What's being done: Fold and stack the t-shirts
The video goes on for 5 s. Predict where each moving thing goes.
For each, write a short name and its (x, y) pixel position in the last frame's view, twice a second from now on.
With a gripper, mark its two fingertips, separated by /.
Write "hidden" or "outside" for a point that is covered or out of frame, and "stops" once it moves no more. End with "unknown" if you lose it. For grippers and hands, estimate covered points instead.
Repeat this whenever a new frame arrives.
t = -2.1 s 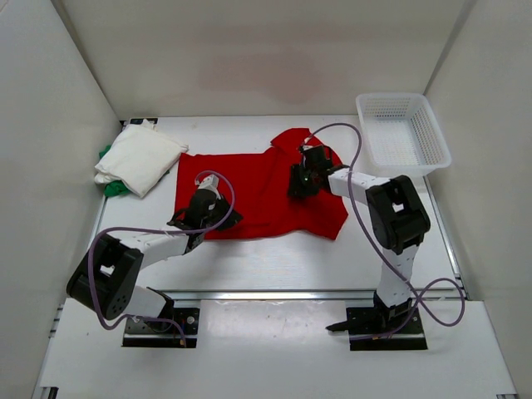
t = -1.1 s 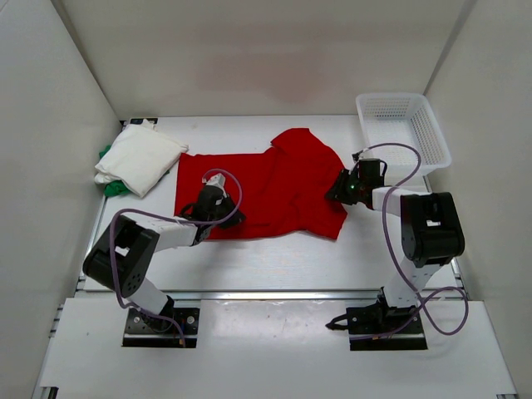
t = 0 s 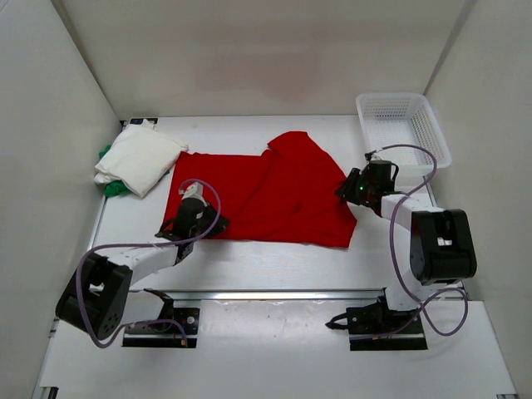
robot's left gripper: (227, 222)/(229, 221) (242, 225)/(244, 224) (244, 225)/(246, 224) (244, 226)/(246, 225) (237, 223)/(239, 222) (221, 218)/(223, 217) (189, 208)/(196, 202) (176, 213)/(184, 207) (175, 210)/(180, 206) (178, 208)/(178, 208) (172, 209)/(172, 209)
robot's right gripper: (336, 193)/(338, 194) (334, 198)/(337, 199) (331, 199)/(332, 200) (337, 186)/(337, 186) (324, 159)/(324, 159) (319, 171)/(325, 172) (334, 207)/(334, 207) (326, 207)/(326, 207) (327, 206)/(328, 207) (333, 202)/(336, 203) (342, 207)/(346, 209)

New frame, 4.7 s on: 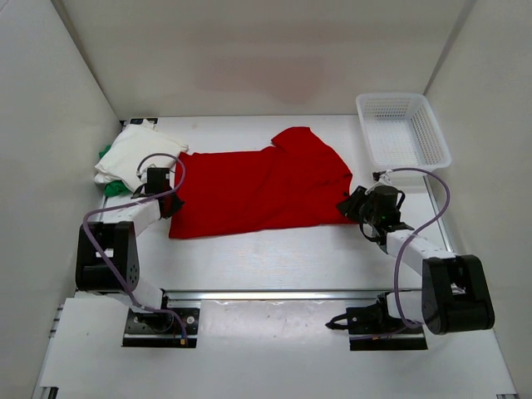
red t-shirt: (267, 187) (267, 187) (267, 187) (265, 187) (264, 187) (263, 187) (263, 187) (262, 189) (264, 196) (270, 209) (273, 212)
robot's left gripper: (177, 208)/(177, 208) (172, 212)/(176, 209) (177, 208)/(177, 208) (171, 210)/(171, 210) (200, 195)/(204, 192) (242, 219)/(244, 218) (241, 223)/(244, 222) (259, 215)/(262, 214) (260, 243)/(263, 242) (227, 199)/(234, 193) (198, 180)/(204, 174)
robot's right gripper: (338, 205)/(340, 206) (348, 212)/(353, 215) (354, 218)/(358, 221) (354, 209)/(357, 212) (346, 214)/(347, 215) (352, 214)/(352, 214) (352, 207)/(357, 210) (313, 204)/(313, 204) (326, 235)/(326, 235) (328, 220)/(328, 220) (336, 226)/(336, 226)

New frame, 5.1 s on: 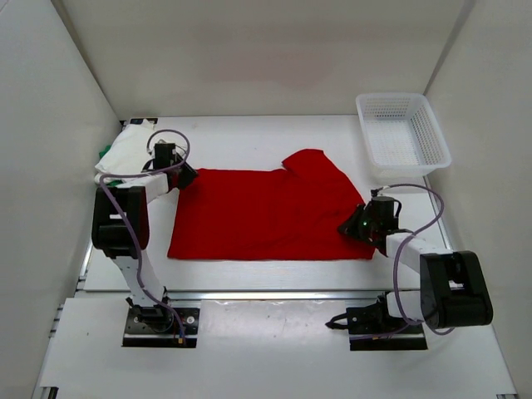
robot's left gripper: (193, 180)/(199, 174) (188, 170)/(194, 166) (189, 172)/(195, 168) (189, 172)/(195, 168) (190, 169)/(196, 165) (193, 170)/(199, 166) (187, 166)/(195, 161) (187, 174)/(192, 170) (188, 172)/(194, 168) (185, 166)/(191, 163) (180, 171)/(189, 167)
robot's right gripper: (338, 228)/(338, 228) (325, 168)/(330, 170) (319, 142)/(326, 145) (305, 143)/(309, 144) (316, 144)/(325, 145) (311, 142)/(321, 144) (311, 149)/(315, 150) (312, 151)/(312, 151) (318, 138)/(326, 138) (315, 147)/(319, 148) (311, 146)/(318, 147)

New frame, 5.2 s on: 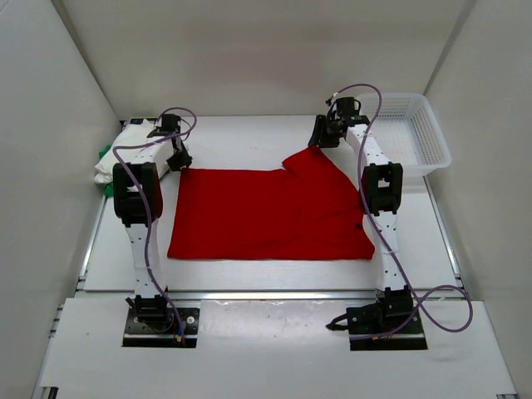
red t-shirt: (274, 212) (274, 212) (273, 213) (270, 216) (269, 222) (269, 226) stops
robot's left gripper: (180, 169)/(187, 166) (184, 168)/(186, 167) (187, 170)/(189, 169) (190, 176)/(192, 175) (180, 177)/(182, 176) (179, 185)/(181, 184) (177, 197)/(179, 196) (172, 204)/(174, 202) (169, 211)/(173, 206) (193, 203)/(196, 202) (237, 212)/(240, 212)
robot's right gripper: (309, 144)/(317, 145) (308, 146)/(308, 147) (314, 151)/(314, 151) (324, 172)/(324, 172) (336, 196)/(336, 196) (341, 222)/(341, 222) (345, 240)/(345, 240) (341, 245)/(343, 246) (337, 236)/(339, 236) (317, 218)/(324, 218) (301, 230)/(314, 228)

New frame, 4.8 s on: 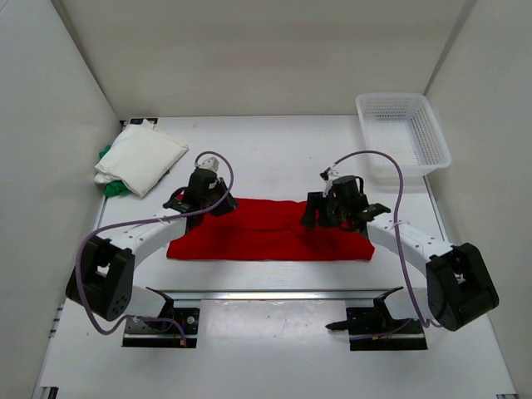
red t-shirt: (269, 229) (270, 230) (270, 230) (270, 230) (270, 230) (270, 230) (270, 230) (270, 230) (270, 230) (263, 220) (253, 204)
robot's left gripper: (235, 204)/(238, 203) (239, 214)/(241, 213) (242, 212)/(244, 212) (269, 232)/(272, 232) (275, 245)/(277, 245) (275, 245)/(277, 245) (272, 245)/(275, 245) (225, 205)/(227, 203) (209, 221)/(210, 219) (229, 199)/(232, 197) (231, 204)/(234, 203)
robot's right gripper: (302, 221)/(315, 220) (304, 238)/(306, 237) (307, 244)/(317, 243) (354, 215)/(359, 219) (352, 212)/(355, 215) (357, 208)/(357, 208) (358, 205)/(362, 209) (337, 207)/(337, 207) (342, 230)/(342, 230) (322, 227)/(322, 227) (291, 145)/(291, 145)

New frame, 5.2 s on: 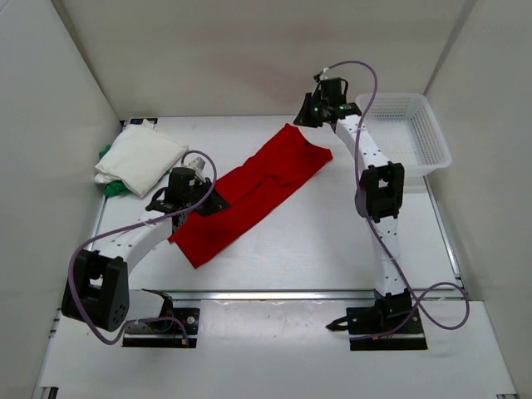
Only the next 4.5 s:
red t-shirt: (250, 195) (250, 195) (250, 195) (254, 201) (265, 208) (266, 204) (269, 195) stops
robot's left gripper: (229, 205)/(230, 205) (224, 205)/(224, 205) (226, 206)/(227, 206) (237, 179)/(240, 178) (231, 211)/(234, 210) (232, 212)/(235, 211) (217, 225)/(236, 215) (207, 233)/(218, 228) (221, 250)/(224, 249) (232, 269)/(244, 265)
robot's right gripper: (293, 122)/(293, 122) (276, 211)/(280, 211) (254, 218)/(256, 219) (292, 224)/(294, 225) (317, 173)/(321, 175) (311, 155)/(313, 157) (297, 145)/(307, 147) (292, 250)/(299, 250) (284, 264)/(288, 265) (304, 264)/(309, 266)

